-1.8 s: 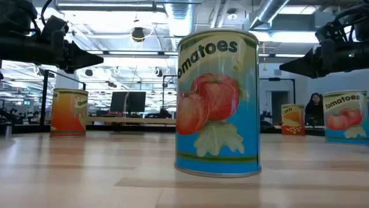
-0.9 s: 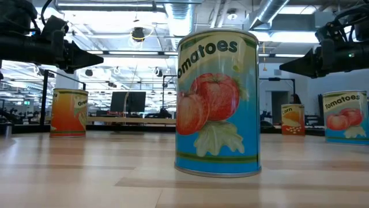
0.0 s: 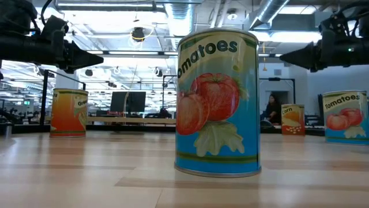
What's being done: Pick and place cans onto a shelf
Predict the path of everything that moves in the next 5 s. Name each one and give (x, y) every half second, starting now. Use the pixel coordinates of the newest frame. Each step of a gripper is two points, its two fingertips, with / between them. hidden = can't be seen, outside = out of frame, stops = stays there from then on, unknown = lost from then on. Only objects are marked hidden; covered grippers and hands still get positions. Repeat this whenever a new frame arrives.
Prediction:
robot's right gripper: (279, 58)/(279, 58) (295, 4)/(295, 5) outside (234, 24)/(234, 24) (232, 57)/(232, 57) (224, 66)/(224, 66) (225, 69)/(222, 71) (224, 98)/(220, 95) (221, 95)/(221, 95) (181, 21)/(181, 21) (164, 28)/(164, 28)

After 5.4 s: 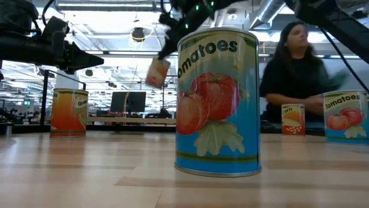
corn can: (158, 72) (163, 92) (163, 96) (162, 100) (162, 104) (163, 104) (166, 104) stops
robot's right gripper: (158, 57)/(158, 57) (160, 80)/(160, 80) (161, 82)/(161, 82) (162, 81)/(162, 81) (160, 92)/(160, 91) (159, 88)/(159, 88) (163, 90)/(163, 90) (163, 87)/(164, 85) (186, 56)/(186, 56) (187, 56)/(187, 56) (205, 45)/(205, 45)

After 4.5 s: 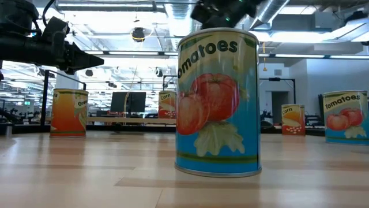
green beans can: (69, 113) (69, 113) (69, 113) (69, 113) (69, 113) (70, 113) (71, 113) (73, 113) (90, 114) stops
robot's left gripper: (103, 63)/(103, 63) (103, 63)/(103, 63) (103, 63)/(103, 63) (103, 58)/(103, 58) (101, 34)/(101, 34) (102, 70)/(102, 69) (80, 88)/(77, 86) (80, 95)/(78, 95) (108, 67)/(108, 67) (103, 81)/(101, 81) (100, 96)/(97, 98)
robot's right gripper: (187, 56)/(187, 56) (205, 45)/(205, 45) (215, 46)/(215, 47) (205, 55)/(205, 55) (208, 50)/(208, 50) (208, 59)/(208, 59) (208, 60)/(208, 60) (209, 60)/(209, 61) (209, 61)/(209, 61) (209, 65)/(209, 65) (209, 66)/(209, 66)

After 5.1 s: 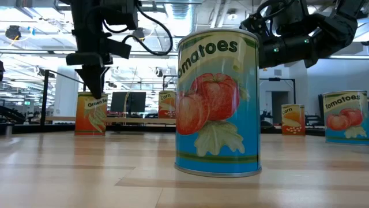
green beans can: (91, 114) (110, 98) (134, 84) (138, 94) (139, 99) (141, 103) stops
robot's left gripper: (100, 97)/(98, 98) (106, 75)/(106, 75) (132, 66)/(132, 66) (134, 88)/(134, 88) (140, 91)/(140, 91) (138, 91)/(137, 91) (141, 88)/(139, 89) (145, 71)/(145, 71) (156, 55)/(156, 55) (156, 60)/(156, 60) (156, 60)/(156, 60)
robot's right gripper: (209, 66)/(209, 66) (209, 66)/(209, 66) (209, 66)/(209, 66) (209, 66)/(209, 66) (210, 68)/(210, 68) (210, 68)/(210, 68) (210, 68)/(210, 68) (211, 69)/(211, 69) (235, 57)/(235, 57) (303, 71)/(303, 72) (338, 92)/(340, 90)

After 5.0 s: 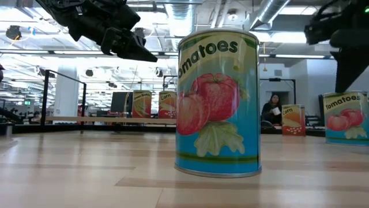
blue tomatoes can: (347, 117) (326, 112) (306, 107) (289, 103) (272, 102) (230, 100) (187, 99) (161, 105) (142, 113) stops
robot's right gripper: (338, 92)/(340, 90) (336, 100)/(336, 99) (303, 79)/(303, 79) (296, 74)/(296, 74) (280, 72)/(280, 72) (254, 70)/(254, 70) (206, 65)/(206, 65) (161, 81)/(161, 81) (146, 93)/(146, 92) (150, 59)/(150, 58) (182, 40)/(182, 40)

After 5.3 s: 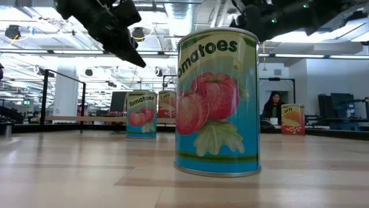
blue tomatoes can: (142, 115) (142, 115) (143, 115) (143, 115) (139, 109) (118, 83) (113, 92) (113, 102) stops
robot's left gripper: (144, 65)/(144, 65) (146, 92)/(144, 93) (152, 88)/(150, 89) (151, 92)/(150, 93) (139, 89)/(139, 89) (108, 64)/(108, 64) (112, 80)/(112, 80) (112, 89)/(112, 89) (115, 88)/(115, 88) (115, 86)/(114, 87) (129, 66)/(129, 66)
robot's right gripper: (205, 46)/(205, 47) (207, 46)/(207, 46) (207, 48)/(207, 49) (207, 49)/(207, 49) (207, 49)/(207, 49) (207, 49)/(207, 49) (207, 49)/(207, 49) (208, 50)/(208, 50) (208, 51)/(208, 51) (208, 52)/(208, 52) (218, 47)/(218, 47)

